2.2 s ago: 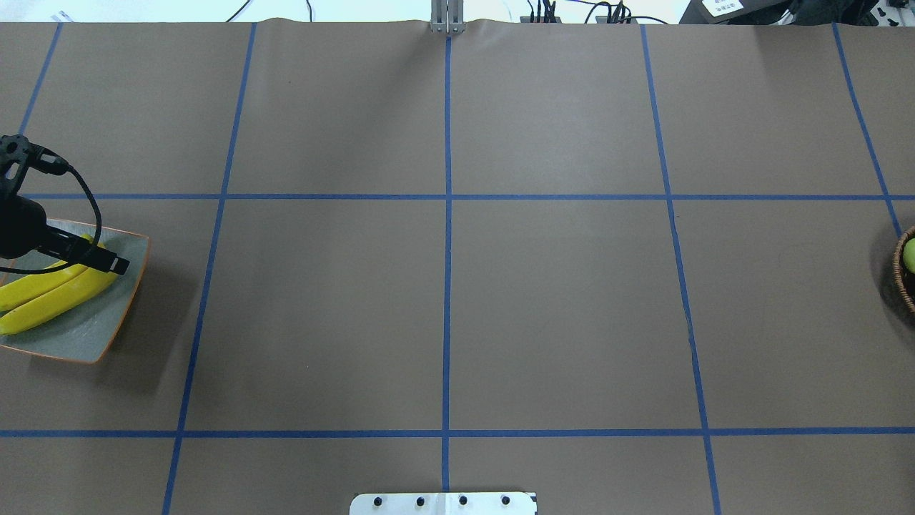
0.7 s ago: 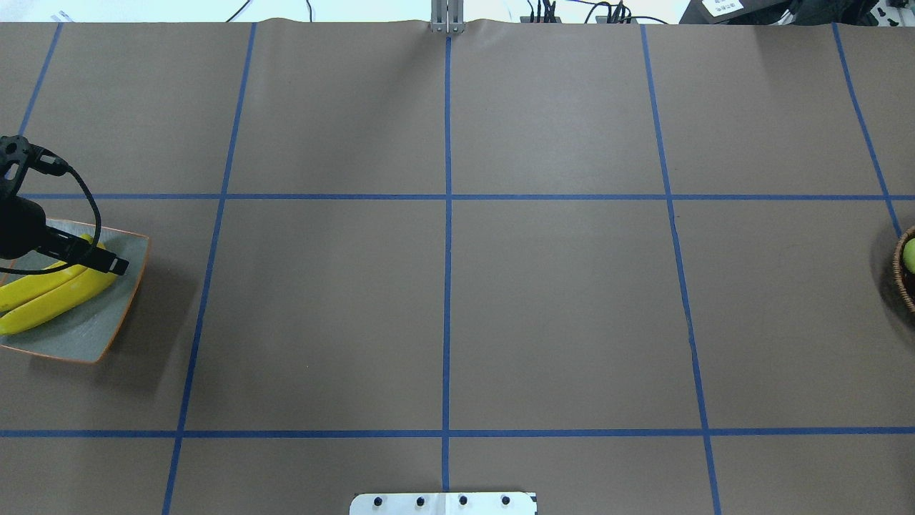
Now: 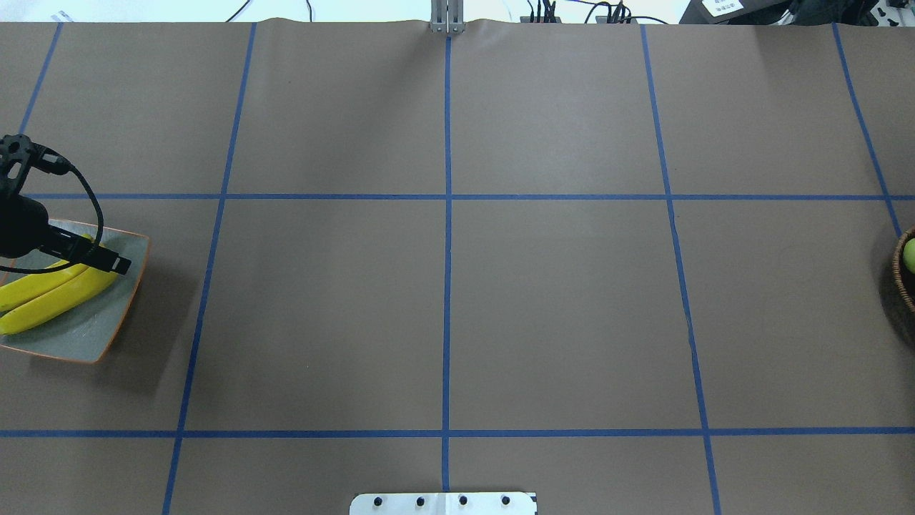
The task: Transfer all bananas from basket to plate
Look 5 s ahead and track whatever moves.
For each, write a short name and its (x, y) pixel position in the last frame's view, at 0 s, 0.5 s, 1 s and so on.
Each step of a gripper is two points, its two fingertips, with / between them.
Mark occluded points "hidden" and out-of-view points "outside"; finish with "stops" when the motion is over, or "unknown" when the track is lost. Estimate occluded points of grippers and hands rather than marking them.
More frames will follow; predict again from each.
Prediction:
yellow banana: hidden hidden (865, 125) (669, 167) (527, 200) (494, 210) (476, 210) (468, 209) (466, 210) (465, 213) (434, 210)
robot's left gripper: (84, 250)/(127, 267) (102, 239)/(145, 255) (195, 212)/(240, 216) (307, 196)/(356, 187) (359, 176)/(411, 160) (402, 169)/(457, 150) (428, 173)/(480, 146) (438, 180)/(489, 153) (460, 183)/(488, 168) (464, 187)/(487, 174) (433, 188)/(455, 176)
robot's right gripper: outside outside (795, 134)/(816, 136) (620, 173)/(642, 177) (518, 209)/(541, 213) (486, 217)/(510, 222) (466, 210)/(490, 218) (458, 207)/(482, 215) (456, 206)/(479, 214) (454, 195)/(496, 210) (471, 181)/(523, 204)

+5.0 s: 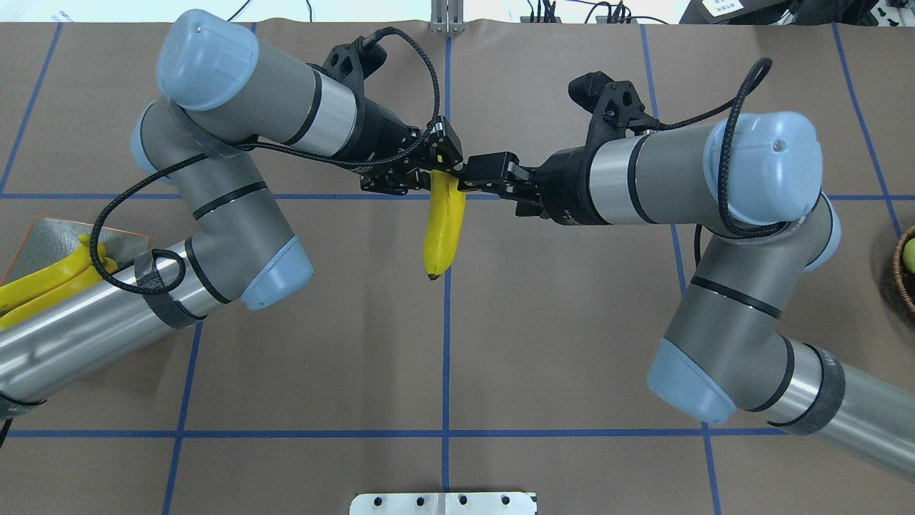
yellow banana: (446, 210) (326, 204) (208, 225) (133, 241) (85, 266) (70, 285) (66, 293) (65, 298) stops
robot's left gripper: (439, 187)/(462, 175) (332, 180)/(352, 173) (220, 212)/(237, 215) (148, 230)/(166, 243) (93, 260)/(113, 280) (73, 276)/(90, 299) (67, 281)/(82, 305) (67, 290)/(81, 312) (68, 293)/(82, 315) (76, 293)/(89, 314) (77, 293)/(90, 314)
robot's right gripper: (466, 183)/(519, 206) (536, 168)/(584, 193) (591, 159)/(638, 185) (631, 161)/(676, 189) stops

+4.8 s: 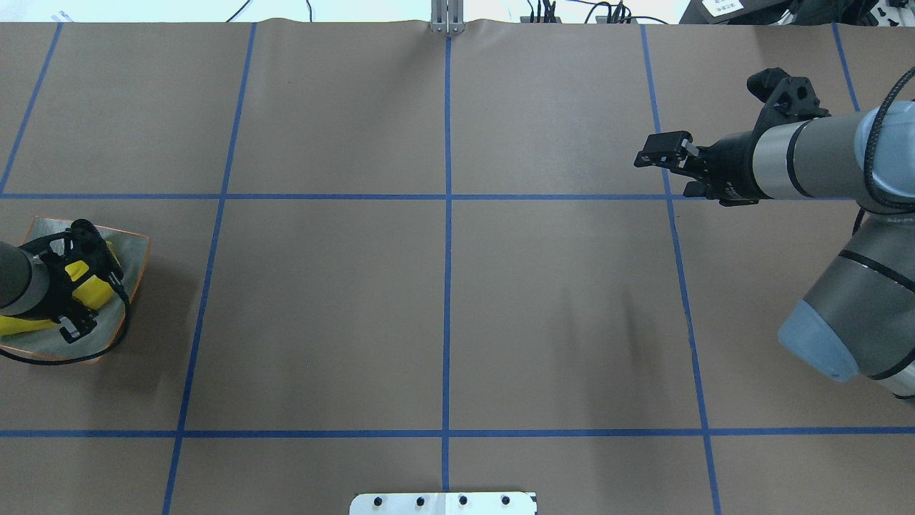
robot's left gripper: (77, 293)/(90, 314) (76, 288)/(93, 316) (85, 279)/(114, 326) (111, 274)/(151, 311) (139, 262)/(187, 291) (148, 260)/(196, 287) stops
robot's right gripper: (638, 162)/(683, 189) (638, 162)/(683, 189) (645, 153)/(690, 181) (715, 154)/(762, 178) (847, 191)/(900, 199) outside outside outside outside outside outside

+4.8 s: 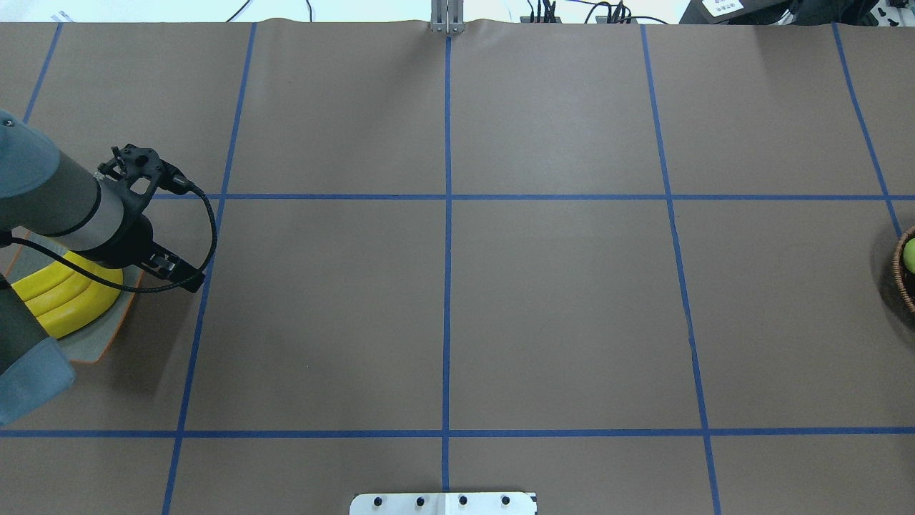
bright yellow banana: hidden hidden hidden hidden hidden hidden hidden (895, 149) (820, 155) (688, 167) (557, 178)
robot's left gripper: (148, 257)/(197, 284) (147, 257)/(196, 284) (146, 257)/(196, 284) (146, 257)/(195, 284) (146, 257)/(195, 284) (147, 257)/(196, 284) (157, 255)/(206, 281) (208, 231)/(257, 255) (273, 210)/(318, 233) (333, 205)/(378, 222) (369, 212)/(416, 229)
robot's right gripper: outside outside outside outside outside outside outside outside (806, 120)/(820, 125) (645, 130)/(663, 136) (542, 159)/(561, 167)

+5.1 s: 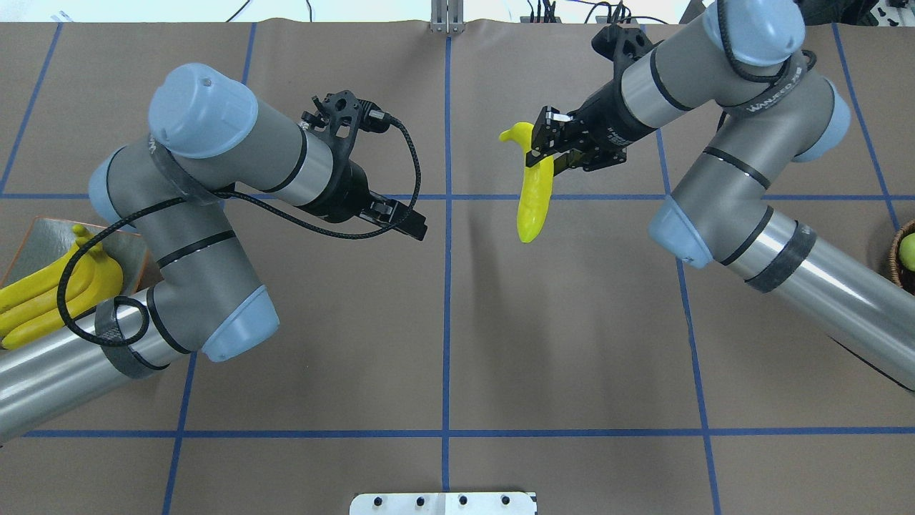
bright yellow banana: (533, 180) (484, 191) (452, 198) (444, 203) (440, 207) (437, 210) (417, 213) (334, 218) (222, 232) (117, 256) (70, 272)
robot's left gripper: (374, 215)/(420, 232) (402, 231)/(449, 247) (411, 231)/(458, 247) (414, 231)/(461, 246) (416, 232)/(461, 246) (432, 238)/(452, 243) (417, 246)/(437, 251) (328, 248)/(349, 254) (203, 250)/(226, 264) (91, 273)/(117, 288) (7, 292)/(35, 306)
robot's right gripper: (529, 163)/(549, 171) (479, 172)/(500, 181) (448, 178)/(469, 189) (439, 180)/(460, 191) (438, 186)/(458, 198) (438, 190)/(460, 202) (456, 184)/(501, 210) (514, 184)/(555, 210) (534, 185)/(574, 211) (544, 185)/(583, 211) (547, 182)/(587, 208)

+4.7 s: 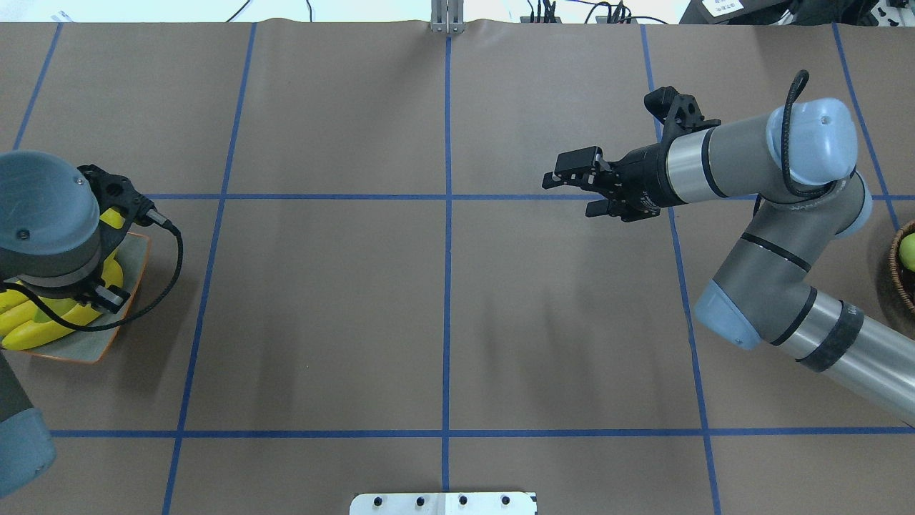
bright yellow banana: (80, 265) (64, 276) (48, 287) (39, 289) hidden hidden hidden hidden (30, 289) stops
robot's left gripper: (56, 283)/(83, 297) outside/(17, 308) outside/(17, 316) outside/(24, 322) (3, 311)/(32, 324) outside/(46, 325) (21, 301)/(71, 322) (56, 272)/(114, 296) (14, 190)/(82, 205) outside/(41, 134) outside/(3, 117)
robot's right gripper: (545, 183)/(585, 209) (548, 182)/(587, 208) (548, 182)/(587, 208) (548, 182)/(587, 208) (547, 182)/(587, 208) (547, 182)/(587, 208) (548, 181)/(587, 207) (593, 169)/(631, 197) (706, 139)/(746, 162) (811, 113)/(859, 124) (900, 93)/outside

